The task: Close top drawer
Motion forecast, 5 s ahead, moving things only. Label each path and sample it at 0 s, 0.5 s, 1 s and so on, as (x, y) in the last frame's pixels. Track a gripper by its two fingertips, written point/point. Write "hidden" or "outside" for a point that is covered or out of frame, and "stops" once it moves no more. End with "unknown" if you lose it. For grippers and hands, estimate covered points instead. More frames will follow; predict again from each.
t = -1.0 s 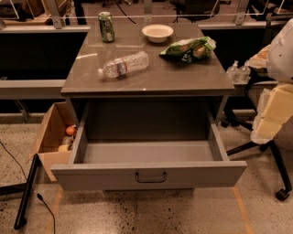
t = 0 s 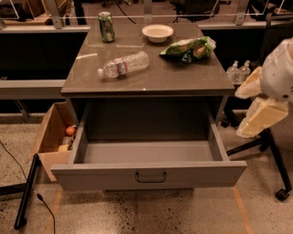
grey drawer with black handle: (149, 144) (149, 144) (149, 144) (149, 144) (149, 144) (149, 144) (149, 144) (149, 142) (149, 141) (148, 137) (148, 131)
robot gripper: (237, 94)/(239, 134) (223, 129)/(224, 139) (218, 149)/(219, 154) (215, 162)/(216, 167) (214, 169)/(214, 174) (213, 168)/(213, 173) (211, 168)/(211, 173) (208, 167)/(209, 173) (206, 167)/(206, 172) (203, 163)/(203, 169) (199, 154)/(199, 159)

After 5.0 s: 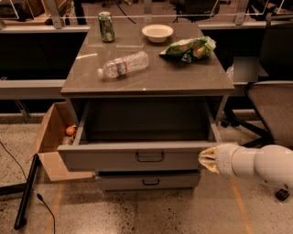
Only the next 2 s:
grey drawer with black handle: (148, 131) (148, 124) (148, 119) (148, 115) (147, 112)
robot gripper: (199, 154)/(199, 159) (195, 144)/(195, 149) (193, 137)/(193, 142) (192, 133)/(191, 138) (191, 129)/(190, 134)

